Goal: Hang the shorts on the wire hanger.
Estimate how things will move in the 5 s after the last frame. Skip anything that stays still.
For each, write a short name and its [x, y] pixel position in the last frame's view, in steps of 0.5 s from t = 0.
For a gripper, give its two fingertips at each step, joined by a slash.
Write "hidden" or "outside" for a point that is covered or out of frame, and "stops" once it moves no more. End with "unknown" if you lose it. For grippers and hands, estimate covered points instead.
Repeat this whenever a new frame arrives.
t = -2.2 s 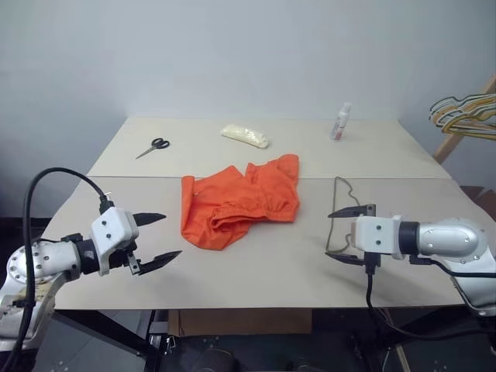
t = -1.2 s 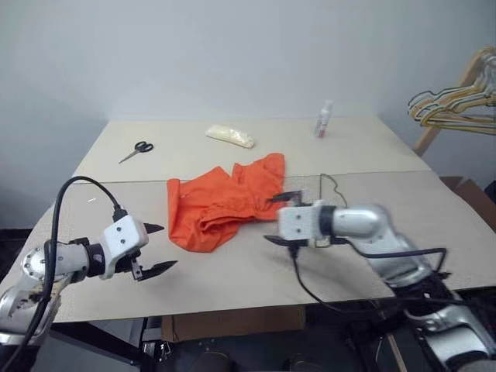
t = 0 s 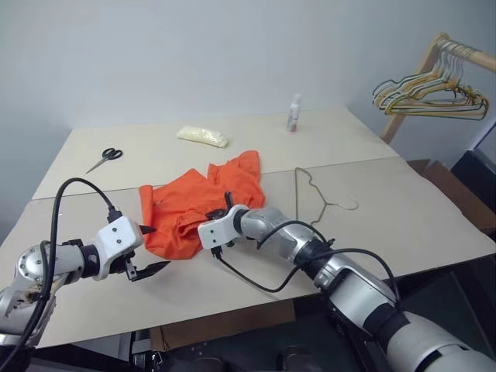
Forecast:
orange shorts: [202, 205] [224, 208] [235, 214] [242, 216] [245, 217] [246, 219] [249, 227] [250, 227] [246, 228] [240, 230] [238, 212]
green wire hanger: [315, 205] [319, 205] [321, 206] [329, 208] [331, 208] [332, 208] [326, 207] [323, 207] [321, 206] [318, 205] [323, 205]
left gripper: [157, 229]/[171, 262] [154, 226]/[168, 258] [154, 226]/[168, 258] [154, 228]/[168, 260] [155, 230]/[168, 262] [160, 229]/[170, 262] [182, 212]/[181, 242] [191, 218]/[186, 243] [177, 237]/[173, 253] [150, 257]/[149, 264] [166, 218]/[166, 223]
right gripper: [205, 215]/[203, 227] [266, 221]/[267, 226] [273, 233]/[273, 247] [268, 237]/[268, 266] [270, 245]/[270, 274] [281, 259]/[281, 266] [298, 270]/[299, 275] [297, 269]/[298, 273] [296, 267]/[297, 271] [297, 262]/[298, 266] [294, 202]/[295, 207]

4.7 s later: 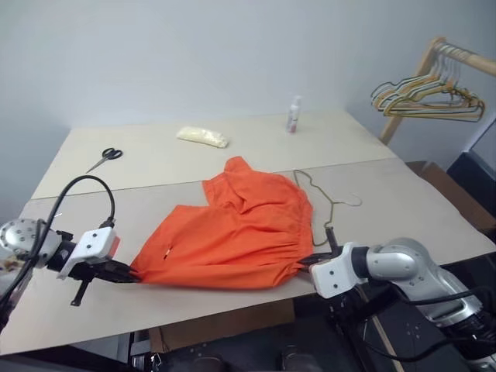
orange shorts: [236, 232] [239, 195] [211, 115] [214, 205] [215, 244] [215, 246] [215, 249] [211, 250] stops
green wire hanger: [321, 205] [325, 206] [305, 200] [319, 205] [325, 207] [325, 207] [325, 206] [324, 207] stops
left gripper: [140, 275]/[140, 280] [188, 169]/[188, 174] [102, 88]/[103, 93] [125, 259]/[126, 265] [147, 312]/[148, 324] [169, 269]/[172, 294] [190, 226]/[197, 265] [206, 209]/[213, 252] [221, 208]/[226, 253] [228, 213]/[233, 257] [230, 207]/[238, 250]
right gripper: [298, 262]/[298, 267] [291, 150]/[291, 154] [294, 101]/[292, 105] [283, 203]/[283, 207] [286, 244]/[286, 248] [300, 238]/[298, 243] [314, 233]/[311, 238] [322, 229]/[318, 233] [316, 222]/[309, 227] [315, 220]/[301, 232] [318, 222]/[308, 231]

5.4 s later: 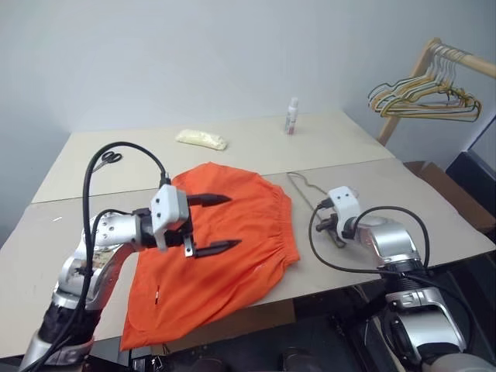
green wire hanger: [323, 205] [282, 153] [247, 127] [243, 126] [223, 113] [208, 112] [219, 118] [230, 124] [272, 111] [336, 188] [360, 242]
left gripper: [232, 199]/[241, 241] [240, 154]/[244, 176] [243, 132]/[241, 141] [234, 130]/[233, 135] [208, 120]/[208, 125] [182, 120]/[183, 124] [195, 126]/[196, 131] [207, 132]/[208, 137] [225, 165]/[231, 181] [231, 211]/[233, 244] [231, 228]/[230, 266]
right gripper: [321, 224]/[317, 228] [294, 192]/[291, 196] [268, 174]/[266, 177] [273, 174]/[262, 187] [287, 179]/[271, 205] [288, 198]/[285, 219] [276, 205]/[274, 220] [264, 213]/[263, 221] [275, 202]/[274, 206] [345, 259]/[344, 262] [373, 295]/[372, 299]

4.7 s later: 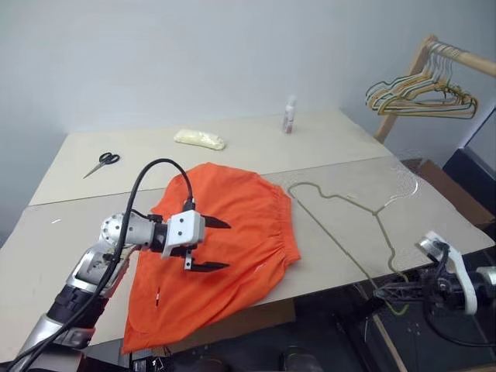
orange shorts: [211, 252] [213, 251] [215, 250] [217, 249] [223, 245] [230, 236] [234, 228] [230, 230] [228, 239] [226, 243] [223, 244]
green wire hanger: [360, 231] [360, 250] [346, 246] [335, 234] [318, 220] [316, 203] [310, 182] [292, 164] [274, 177] [263, 181] [260, 181]
left gripper: [231, 227]/[230, 265] [232, 229]/[229, 267] [231, 230]/[229, 269] [229, 229]/[228, 267] [228, 230]/[228, 268] [230, 230]/[230, 268] [229, 211]/[231, 250] [220, 119]/[232, 163] [232, 139]/[231, 180] [227, 162]/[222, 191] [223, 171]/[223, 187]
right gripper: [375, 291]/[374, 295] [372, 298]/[371, 301] [359, 292]/[358, 296] [352, 282]/[351, 286] [335, 264]/[334, 267] [328, 245]/[327, 248] [323, 226]/[323, 229] [321, 206]/[320, 209] [312, 202]/[311, 205] [303, 202]/[302, 205] [308, 193]/[305, 204]

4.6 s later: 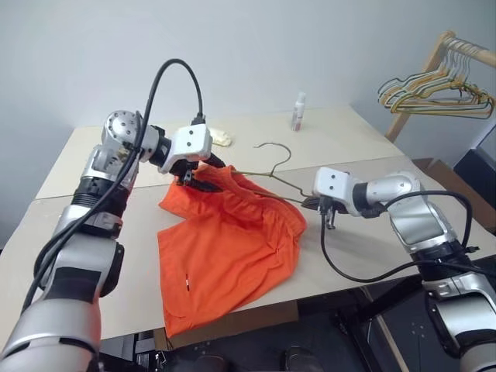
orange shorts: [226, 243] [223, 244] [219, 244] [210, 243] [209, 245] [213, 246] [225, 247] [234, 250] [246, 241] [257, 231] [261, 230]
green wire hanger: [263, 181] [259, 181] [253, 180] [242, 174] [238, 177] [233, 182] [230, 189] [229, 198] [239, 193] [248, 186] [252, 188]
left gripper: [226, 167]/[222, 191] [222, 172]/[223, 186] [217, 174]/[221, 181] [208, 171]/[212, 178] [204, 176]/[207, 182] [197, 178]/[201, 186] [190, 180]/[194, 188] [190, 184]/[192, 193] [199, 176]/[200, 185] [209, 168]/[209, 176] [214, 168]/[213, 177]
right gripper: [302, 202]/[301, 205] [310, 190]/[306, 204] [318, 187]/[309, 208] [317, 218]/[299, 231] [285, 229]/[273, 237] [284, 227]/[282, 230] [302, 223]/[300, 226] [314, 222]/[313, 225] [311, 204]/[310, 212] [304, 183]/[305, 198] [301, 182]/[295, 211]

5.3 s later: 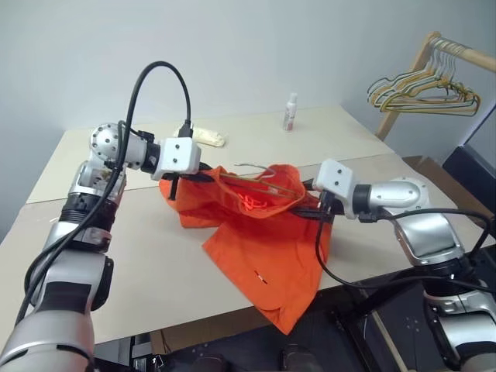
orange shorts: [261, 232] [261, 233] [284, 224] [346, 213] [421, 209] [456, 212] [464, 216] [466, 219] [468, 224] [468, 227] [466, 231]
green wire hanger: [253, 191] [254, 190] [303, 167] hidden hidden hidden hidden hidden hidden hidden hidden
left gripper: [215, 172]/[215, 181] [215, 171]/[215, 184] [196, 129]/[208, 160] [215, 112]/[233, 147] [248, 117]/[265, 151] [262, 125]/[281, 158] [264, 127]/[283, 161] [266, 126]/[284, 162] [268, 126]/[285, 163] [261, 127]/[279, 164] [240, 136]/[260, 168]
right gripper: [299, 185]/[290, 210] [293, 199]/[290, 205] [329, 191]/[327, 196] outside outside outside outside outside outside outside [436, 111]/[422, 150]

